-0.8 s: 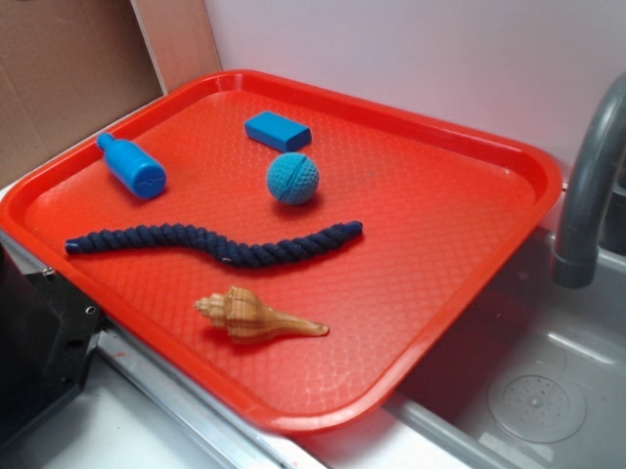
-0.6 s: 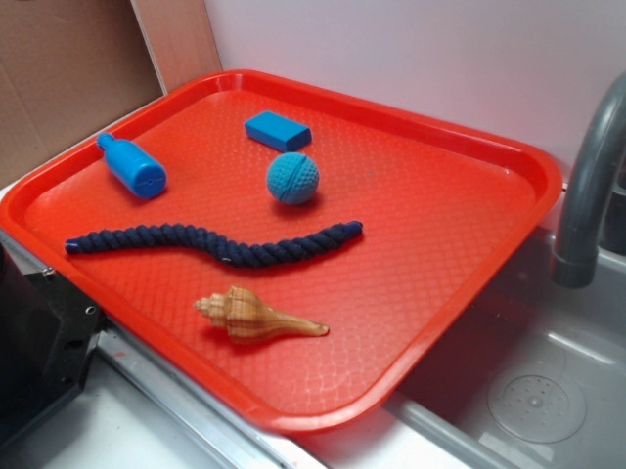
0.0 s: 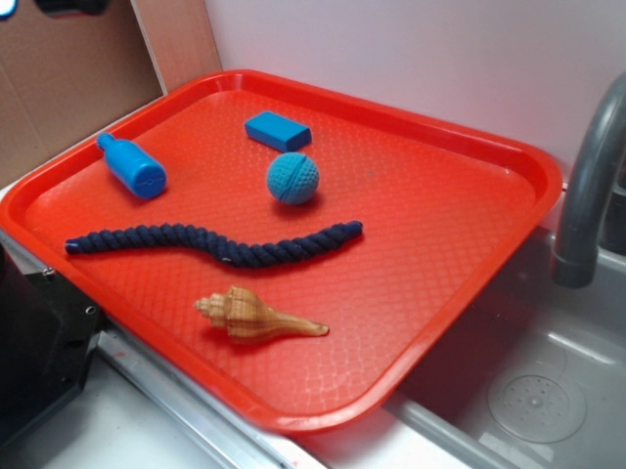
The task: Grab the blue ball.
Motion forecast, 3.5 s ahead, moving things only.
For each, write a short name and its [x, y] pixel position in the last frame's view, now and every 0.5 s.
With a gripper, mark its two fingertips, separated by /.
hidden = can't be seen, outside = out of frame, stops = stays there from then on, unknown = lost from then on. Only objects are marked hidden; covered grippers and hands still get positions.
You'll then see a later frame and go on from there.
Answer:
blue dimpled ball: [292, 179] [292, 179] [292, 179] [292, 179] [294, 178] [296, 173] [301, 153] [264, 64]
robot's right gripper: [4, 17]/[77, 14] [104, 77]/[194, 55] [191, 125]/[274, 99] [254, 168]/[331, 152] [272, 193]/[345, 185] [283, 188]/[331, 184] [287, 158]/[327, 159] [241, 54]/[280, 55]

